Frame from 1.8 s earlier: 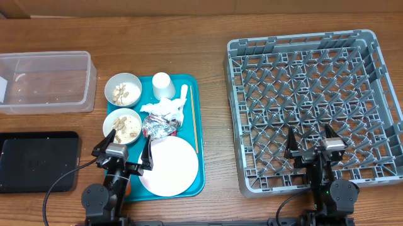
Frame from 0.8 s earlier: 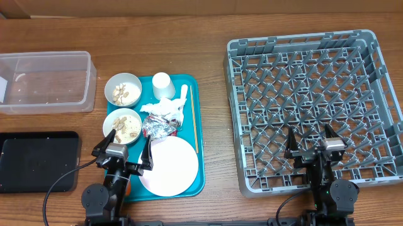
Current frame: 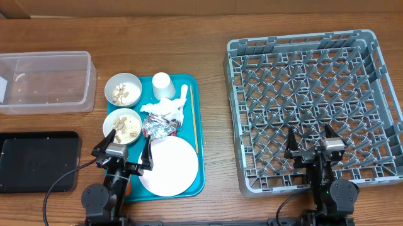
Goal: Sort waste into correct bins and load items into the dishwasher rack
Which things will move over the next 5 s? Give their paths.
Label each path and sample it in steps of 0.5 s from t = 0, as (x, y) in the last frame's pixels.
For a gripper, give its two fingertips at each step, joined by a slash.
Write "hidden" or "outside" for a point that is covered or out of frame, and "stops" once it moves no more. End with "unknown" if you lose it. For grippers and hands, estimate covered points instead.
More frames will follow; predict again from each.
robot's left gripper: (115, 130)/(148, 136) (115, 130)/(148, 136) (115, 130)/(148, 136) (115, 130)/(148, 136) (119, 130)/(151, 136) (104, 139)/(140, 143) (109, 127)/(145, 133) (108, 134)/(141, 127) (108, 147)/(140, 134) (113, 141)/(144, 131) (117, 141)/(146, 131)

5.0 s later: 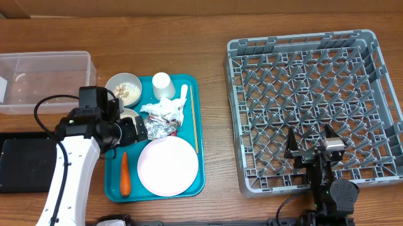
robot's left gripper: (117, 141)/(146, 131) (117, 135)/(146, 126) (118, 137)/(144, 132) (123, 135)/(148, 134) (125, 133)/(141, 132) (126, 132)/(141, 131) (132, 131)/(147, 132) (134, 131)/(142, 131) (137, 132)/(141, 132) (137, 130)/(138, 130) (135, 129)/(135, 129)

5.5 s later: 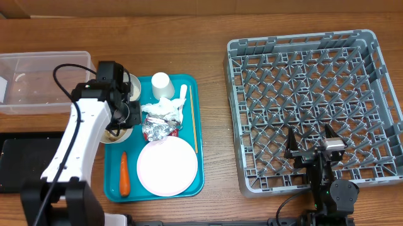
white bowl: (114, 126) (88, 135) (62, 144) (54, 148) (52, 149) (47, 153) (44, 152) (42, 149) (34, 154) (36, 149) (38, 147)
robot's left gripper: (131, 122)/(131, 122) (108, 117)/(108, 117) (73, 125)/(73, 125) (57, 136)/(57, 136) (54, 135)/(54, 135) (45, 140)/(45, 139) (39, 139)/(39, 139) (41, 138)/(41, 137) (28, 145)/(28, 145) (29, 143)/(29, 143) (30, 142)/(30, 142)

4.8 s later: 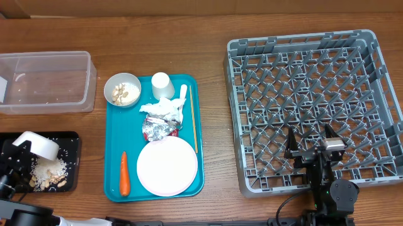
white bowl: (37, 146) (40, 147) (41, 149) (39, 149) (37, 148) (36, 146) (36, 145) (40, 145) (45, 131) (63, 109) (86, 120)
robot's left gripper: (29, 142)/(29, 142) (31, 143)/(31, 143) (33, 144)/(33, 144) (31, 144)/(31, 144) (29, 144)/(29, 144) (28, 142)/(28, 142) (25, 141)/(25, 141) (27, 141)/(27, 141) (28, 126)/(28, 126) (52, 102)/(52, 102) (124, 113)/(124, 113)

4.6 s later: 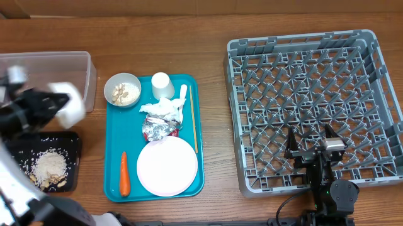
white bowl: (67, 104) (91, 124) (110, 138) (110, 129) (114, 127) (117, 128) (119, 130) (121, 131) stops
robot's left gripper: (70, 97)/(70, 97) (127, 118)/(127, 118) (129, 131)/(130, 131) (126, 120)/(126, 120) (132, 118)/(133, 118) (135, 123)/(135, 123) (134, 127)/(134, 127) (136, 127)/(138, 127) (130, 118)/(139, 116) (122, 84)/(148, 80) (130, 92)/(150, 92)

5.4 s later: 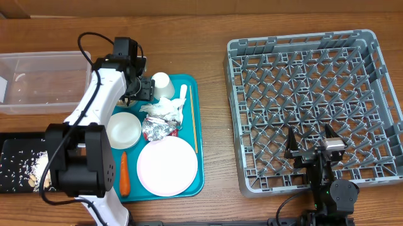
grey bowl: (123, 90) (123, 90) (123, 90) (122, 92) (120, 95) (116, 86) (105, 84) (70, 103) (64, 120) (58, 138) (56, 140)
robot's left gripper: (130, 93)/(150, 95) (126, 98)/(141, 98) (132, 98)/(139, 98) (136, 98)/(137, 98) (136, 99)/(136, 99) (131, 84)/(131, 84) (126, 75)/(127, 75) (77, 95)/(77, 95) (58, 119)/(58, 119) (54, 134)/(54, 134) (51, 128)/(51, 128)

